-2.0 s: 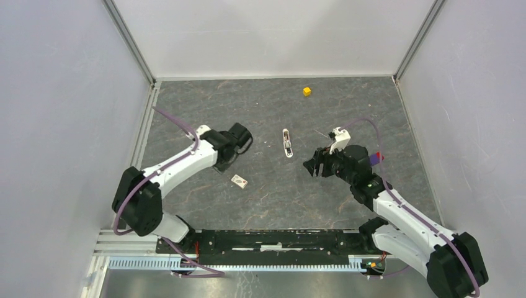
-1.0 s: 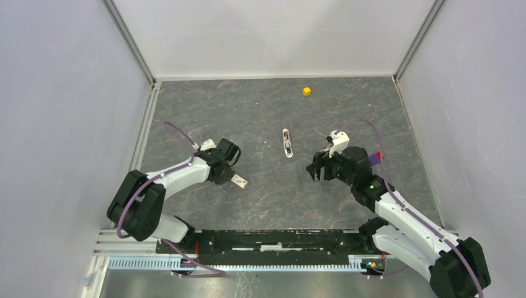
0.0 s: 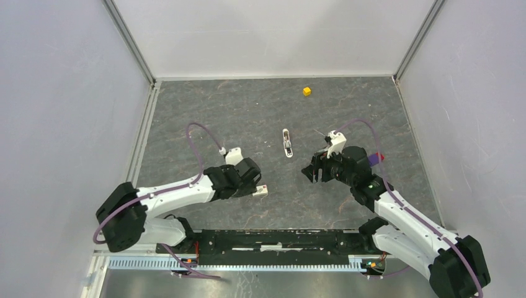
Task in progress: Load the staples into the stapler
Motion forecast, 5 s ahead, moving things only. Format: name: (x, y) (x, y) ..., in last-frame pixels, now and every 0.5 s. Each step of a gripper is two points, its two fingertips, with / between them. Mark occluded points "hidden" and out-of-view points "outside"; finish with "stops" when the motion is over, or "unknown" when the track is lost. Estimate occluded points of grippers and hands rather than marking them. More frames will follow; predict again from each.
white staple box sleeve: (260, 190) hidden hidden hidden hidden hidden hidden (278, 181) stops
robot's left gripper: (243, 189)/(254, 186) (258, 177)/(269, 188) (257, 183)/(261, 198) (257, 184)/(261, 199) (260, 187)/(262, 195) (261, 186)/(263, 193) (274, 178)/(276, 185) stops
robot's right gripper: (302, 170)/(315, 165) (294, 175)/(305, 170) (295, 174)/(307, 169) (296, 174)/(308, 169) (296, 175)/(307, 172) (294, 177)/(304, 174) (288, 178)/(297, 177) (284, 178)/(292, 178) (281, 179)/(289, 179) stops

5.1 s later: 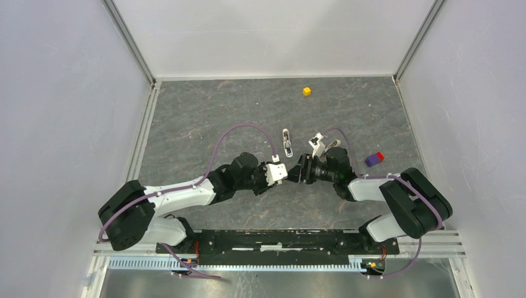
robot's left gripper: (274, 177)/(276, 185) (272, 178)/(275, 186) (272, 179)/(274, 186) (272, 178)/(275, 186) (266, 177)/(269, 191) (263, 180)/(266, 194) (268, 180)/(270, 194) (270, 181)/(271, 193) stops
robot's right gripper: (282, 177)/(289, 177) (281, 175)/(284, 174) (279, 179)/(280, 179) (276, 181)/(277, 181) (276, 180)/(276, 180) (283, 184)/(285, 184) (283, 184)/(285, 184) (281, 183)/(283, 183) (282, 180)/(282, 180) (284, 180)/(284, 180) (287, 181)/(287, 181)

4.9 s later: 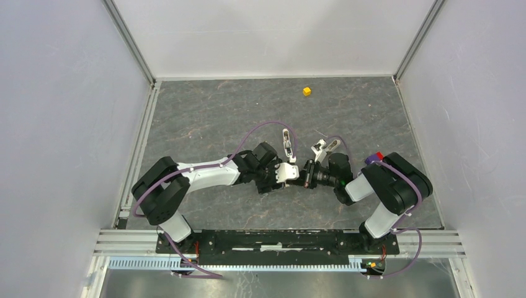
white staple box sleeve: (283, 183) (283, 182) (284, 182) (286, 183) (293, 181) stops
robot's left gripper: (272, 177)/(274, 190) (273, 177)/(274, 191) (274, 179)/(275, 191) (273, 181)/(274, 189) (272, 179)/(274, 190) (282, 173)/(284, 189) (283, 175)/(284, 191) (284, 175)/(285, 190) (284, 178)/(285, 188) (283, 178)/(283, 186) (278, 178)/(279, 187)
robot's right gripper: (287, 181)/(287, 181) (287, 180)/(287, 180) (288, 180)/(288, 180) (292, 181)/(292, 181) (301, 179)/(301, 179) stops

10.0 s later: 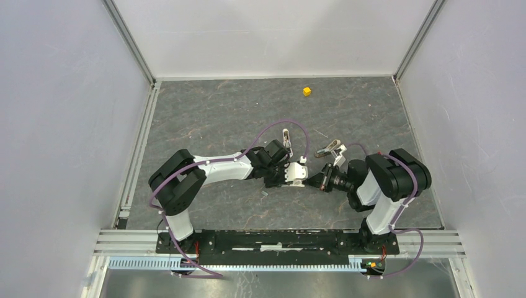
white staple box sleeve: (297, 183) (302, 185) (305, 179) (306, 177) hidden hidden hidden hidden hidden hidden (306, 177)
small staple strip: (265, 193) (265, 193) (265, 193) (265, 193) (265, 193) (263, 195) (263, 196) hidden hidden hidden (262, 171)
robot's left gripper: (279, 179)/(279, 185) (278, 171)/(279, 192) (264, 141)/(275, 162) (218, 140)/(241, 152) (184, 146)/(211, 151) (180, 146)/(207, 151) (182, 147)/(209, 152) (188, 149)/(214, 153) (193, 146)/(218, 148) (218, 151)/(233, 150) (246, 162)/(251, 161)
robot's right gripper: (303, 182)/(303, 182) (306, 183)/(309, 183) (310, 177)/(316, 177) (295, 171)/(301, 168) (266, 186)/(272, 180) (261, 193)/(267, 186) (261, 195)/(266, 189) (263, 196)/(266, 191) (265, 195)/(266, 193) (271, 182)/(272, 180) (263, 172)/(264, 171)

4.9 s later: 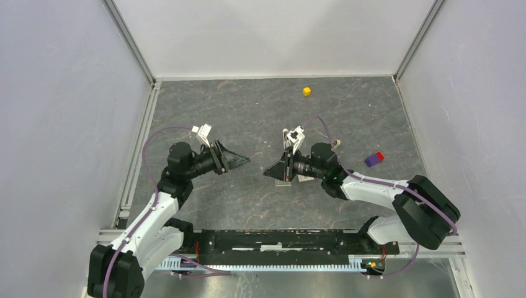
small staple strip: (262, 171) (261, 166) (261, 167) (262, 167) (262, 168) (260, 166) (257, 162) (256, 170) (257, 169) (257, 169) hidden
robot's left gripper: (244, 162)/(249, 160) (256, 162)/(259, 163) (260, 163)/(262, 165) (259, 161)/(261, 163) (261, 163)/(262, 164) (260, 163)/(261, 164) (256, 157)/(258, 157) (255, 167)/(257, 167) (250, 161)/(262, 161) (212, 135)/(235, 135) (196, 156)/(219, 160)
robot's right gripper: (264, 172)/(265, 172) (261, 167)/(262, 166) (262, 167)/(262, 167) (262, 168)/(263, 168) (262, 168)/(262, 168) (262, 169)/(262, 168) (273, 170)/(280, 165) (289, 168)/(300, 161) (292, 163)/(303, 159) (267, 164)/(276, 163) (251, 164)/(260, 163)

